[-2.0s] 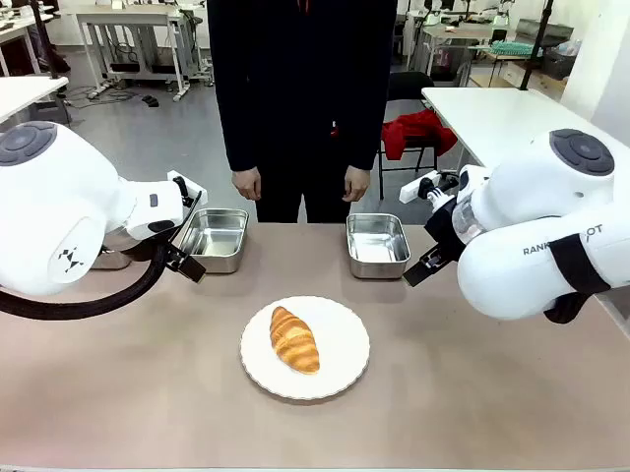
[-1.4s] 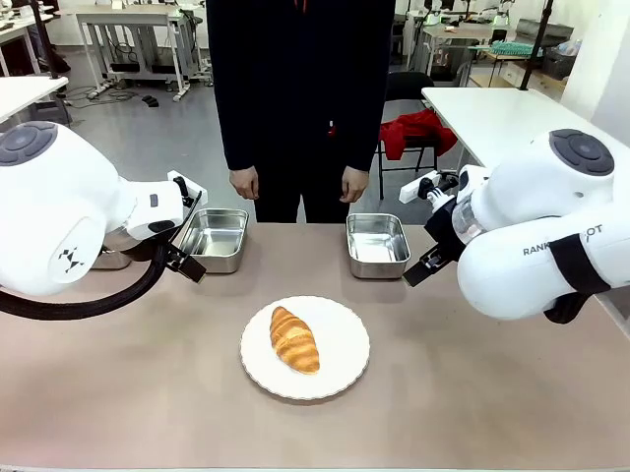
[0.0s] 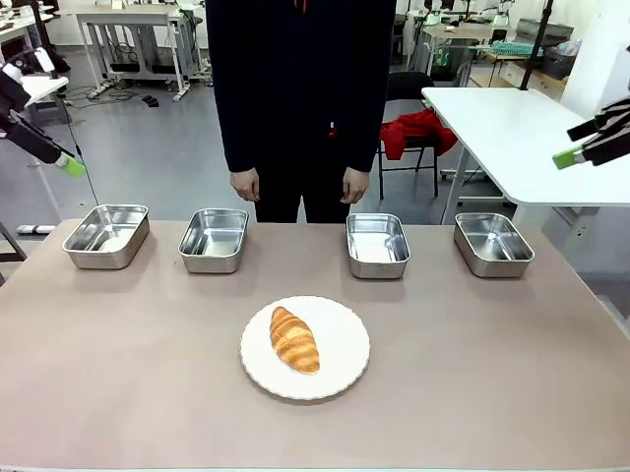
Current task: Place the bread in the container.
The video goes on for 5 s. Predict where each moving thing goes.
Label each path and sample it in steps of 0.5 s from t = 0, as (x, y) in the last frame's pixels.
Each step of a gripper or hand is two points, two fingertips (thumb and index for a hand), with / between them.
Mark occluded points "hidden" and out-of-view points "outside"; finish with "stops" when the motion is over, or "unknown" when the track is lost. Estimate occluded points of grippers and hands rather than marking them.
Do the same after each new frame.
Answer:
robot's left gripper: (80, 173)/(73, 160) (91, 173)/(81, 160) (25, 137)/(19, 127) outside outside outside outside stops
robot's right gripper: (568, 141)/(554, 164) (577, 134)/(562, 158) outside outside outside outside outside outside outside stops

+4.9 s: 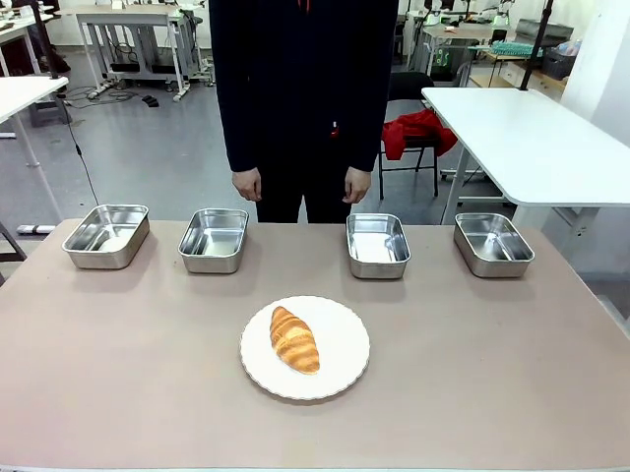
human hand on the left: (260, 200)/(254, 200) (260, 200)/(254, 201) (261, 200)/(255, 201) (261, 201)/(255, 202) (255, 200)/(249, 203) (246, 200)/(239, 205) (236, 200)/(229, 207) (146, 190)/(122, 194) (152, 198)/(125, 205) stops
human hand on the right: (346, 197)/(344, 202) (348, 197)/(344, 202) (348, 197)/(344, 202) (348, 198)/(345, 203) (348, 197)/(345, 202) (348, 197)/(345, 202) (348, 197)/(345, 202) (349, 198)/(346, 203) (359, 196)/(356, 200) (388, 189)/(385, 194) (379, 192)/(376, 196)

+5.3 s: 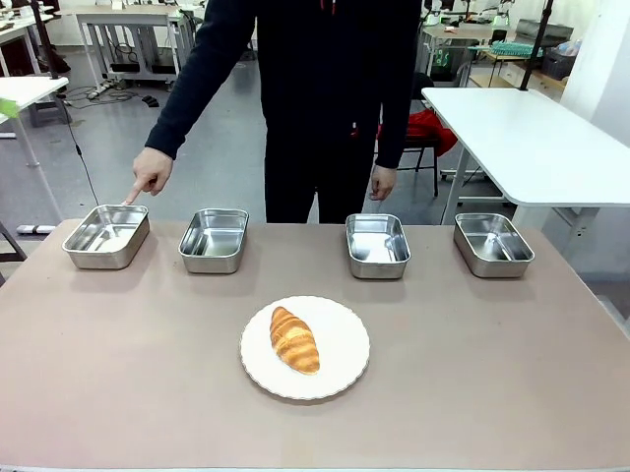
human hand on the right: (373, 194)/(370, 198) (362, 196)/(359, 200) (350, 197)/(347, 202) stops
robot's left gripper: (14, 112)/(7, 106) (161, 150)/(133, 152) (246, 242)/(206, 246) (245, 238)/(206, 242) (294, 274)/(244, 281) (311, 310)/(258, 326) (316, 323)/(266, 339) (312, 330)/(264, 347) (316, 331)/(269, 348) (309, 340)/(273, 352) (304, 343)/(279, 351)

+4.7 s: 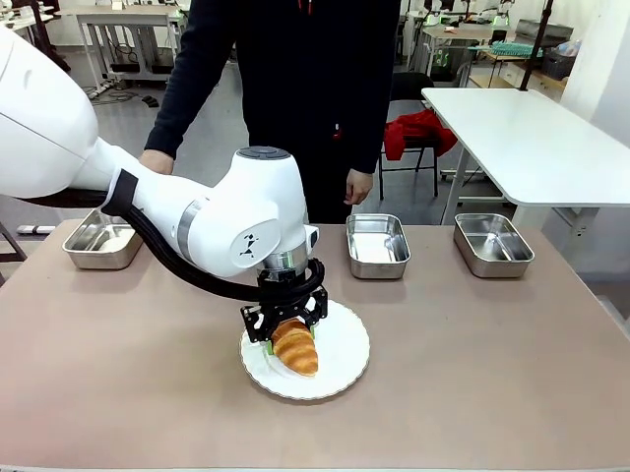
croissant: (294, 343) (296, 344) (240, 285) (195, 246) (167, 235) (138, 224) (117, 221) (96, 218) (104, 224) (116, 236) (118, 237)
robot's left gripper: (305, 343)/(278, 352) (305, 343)/(279, 350) (283, 281)/(260, 288) (191, 251)/(168, 253) (186, 251)/(163, 252) (159, 227)/(138, 228) (105, 210)/(87, 209) (110, 222)/(95, 220) (116, 222)/(91, 221) (127, 222)/(99, 220) (128, 217)/(99, 215)

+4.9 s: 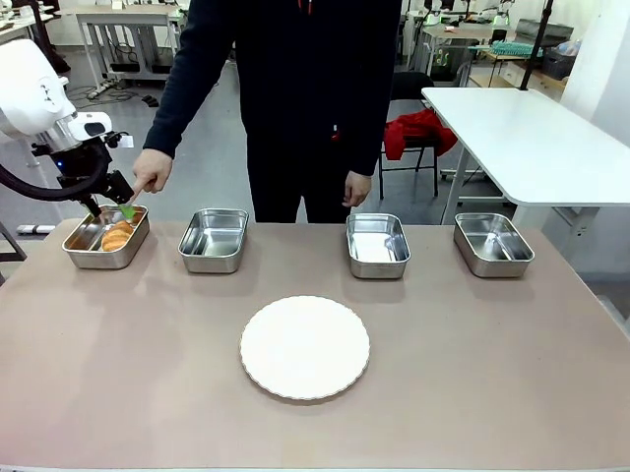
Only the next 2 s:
human hand on the left: (156, 192)/(129, 204) (156, 192)/(129, 204) (207, 194)/(192, 200) (251, 197)/(245, 199) (262, 204)/(255, 205)
robot's left gripper: (129, 217)/(99, 215) (129, 217)/(100, 215) (126, 209)/(96, 206) (107, 197)/(71, 190) (67, 237)/(24, 229)

